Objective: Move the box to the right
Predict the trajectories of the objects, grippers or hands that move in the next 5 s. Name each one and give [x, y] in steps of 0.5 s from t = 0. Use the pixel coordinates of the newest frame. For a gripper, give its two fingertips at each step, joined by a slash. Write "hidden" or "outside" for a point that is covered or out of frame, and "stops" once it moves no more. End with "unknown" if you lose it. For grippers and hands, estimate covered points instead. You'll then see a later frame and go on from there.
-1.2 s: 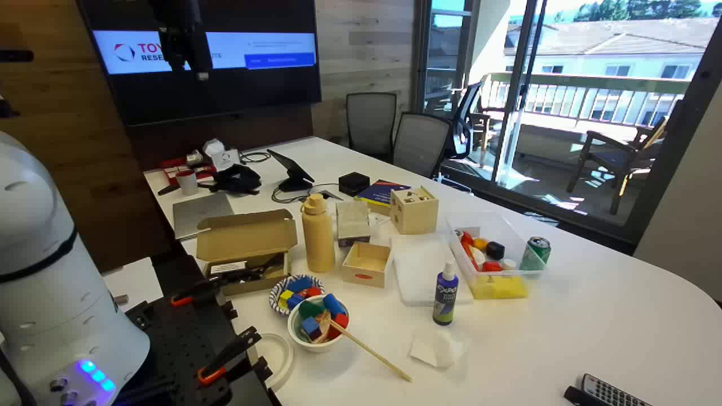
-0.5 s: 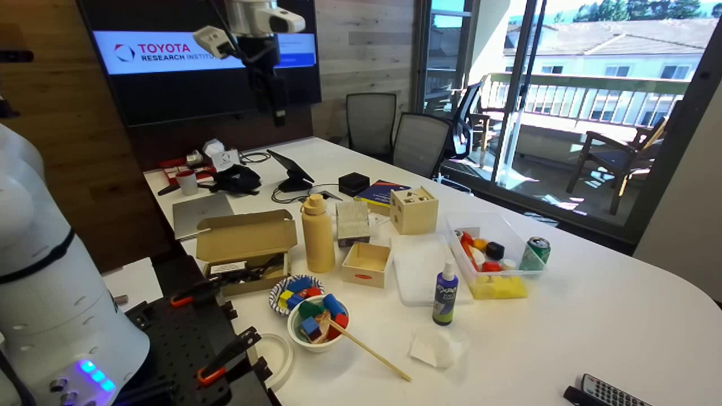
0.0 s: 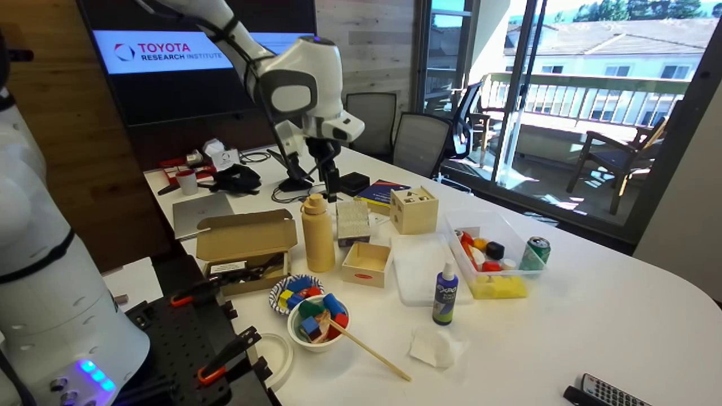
open wooden box: [367, 265] [367, 265] [367, 265] [367, 265] [364, 264] [362, 252] [361, 265] [367, 311] [404, 362] [417, 378] [430, 395]
gripper: [333, 200]/[323, 181] [357, 250]/[353, 228] [365, 267]/[363, 246] [366, 279]/[365, 259] [365, 281]/[365, 273] [366, 270]/[366, 268] [358, 265]/[358, 263] [340, 330]/[342, 328] [373, 399]/[376, 396] outside outside

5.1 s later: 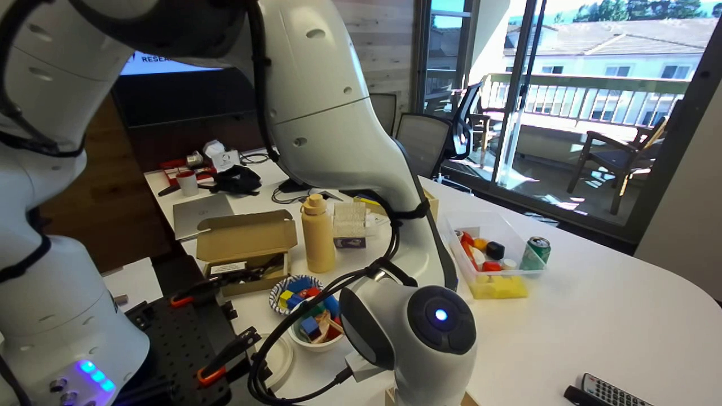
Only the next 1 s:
gripper: outside outside/[437, 390] [372, 345]/[394, 305]

